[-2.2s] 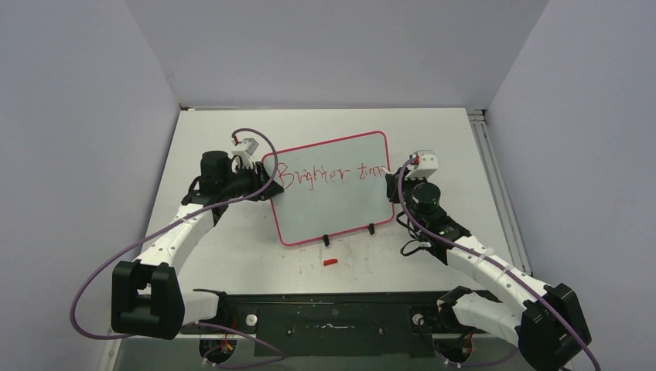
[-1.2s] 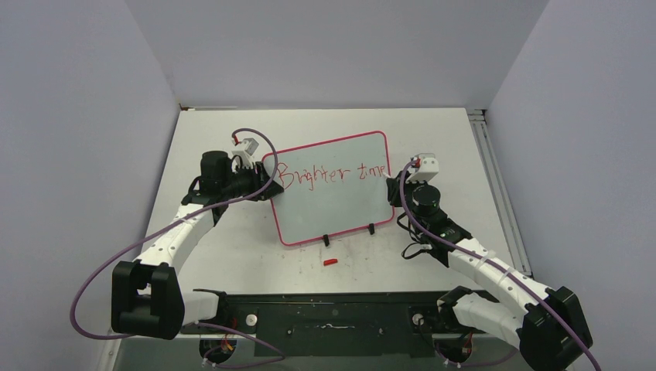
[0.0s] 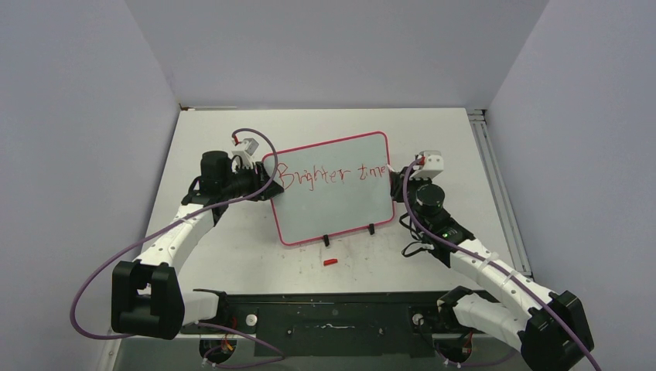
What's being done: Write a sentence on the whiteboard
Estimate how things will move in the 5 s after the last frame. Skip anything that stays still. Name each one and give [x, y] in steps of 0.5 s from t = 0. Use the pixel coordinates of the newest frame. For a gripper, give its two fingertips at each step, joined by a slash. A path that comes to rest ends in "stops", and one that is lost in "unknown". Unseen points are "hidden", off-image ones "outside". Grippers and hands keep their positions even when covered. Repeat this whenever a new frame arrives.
white marker with red tip: [393, 173] [392, 172] [392, 174] [392, 177] [392, 180] [392, 184] [390, 187] [386, 188] [361, 197] [321, 214] [312, 212]
robot's right gripper: [394, 173]/[398, 173] [393, 171]/[398, 171] [392, 171]/[397, 171] [391, 177]/[396, 177] [394, 180]/[398, 180] [393, 184]/[398, 184] [388, 187]/[393, 187] [389, 185]/[393, 185] [356, 196]/[360, 195] [319, 217]/[322, 216] [311, 211]/[314, 209]

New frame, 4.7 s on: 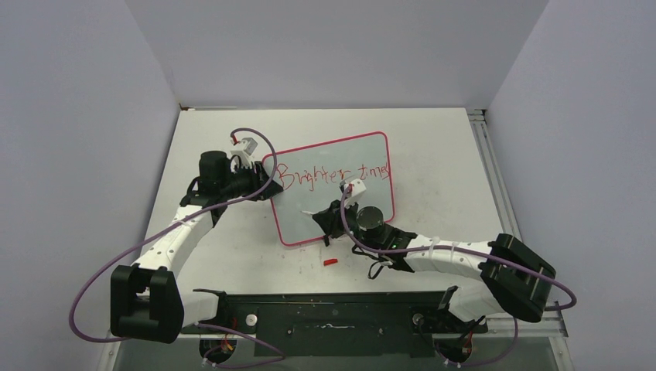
robot's right gripper: [314, 215]/[318, 213] [310, 210]/[314, 208] [306, 208]/[310, 207] [306, 215]/[310, 213] [309, 212]/[313, 211] [310, 212]/[314, 210] [310, 210]/[314, 209] [311, 213]/[315, 211] [316, 214]/[319, 213] [317, 209]/[321, 208] [314, 200]/[318, 198]

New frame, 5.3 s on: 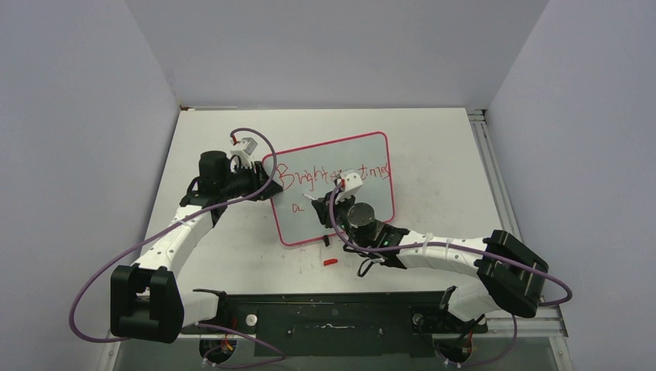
white marker with red tip: [315, 201] [315, 211] [315, 213] [316, 209] [319, 205] [321, 209] [323, 211] [325, 209] stops
robot's right gripper: [314, 200]/[318, 199] [315, 212]/[319, 210] [315, 213]/[319, 212] [316, 209]/[320, 208] [320, 203]/[324, 202] [322, 208]/[326, 207] [323, 212]/[327, 211] [326, 209]/[330, 208] [325, 210]/[329, 208] [330, 208]/[334, 207] [330, 205]/[334, 203]

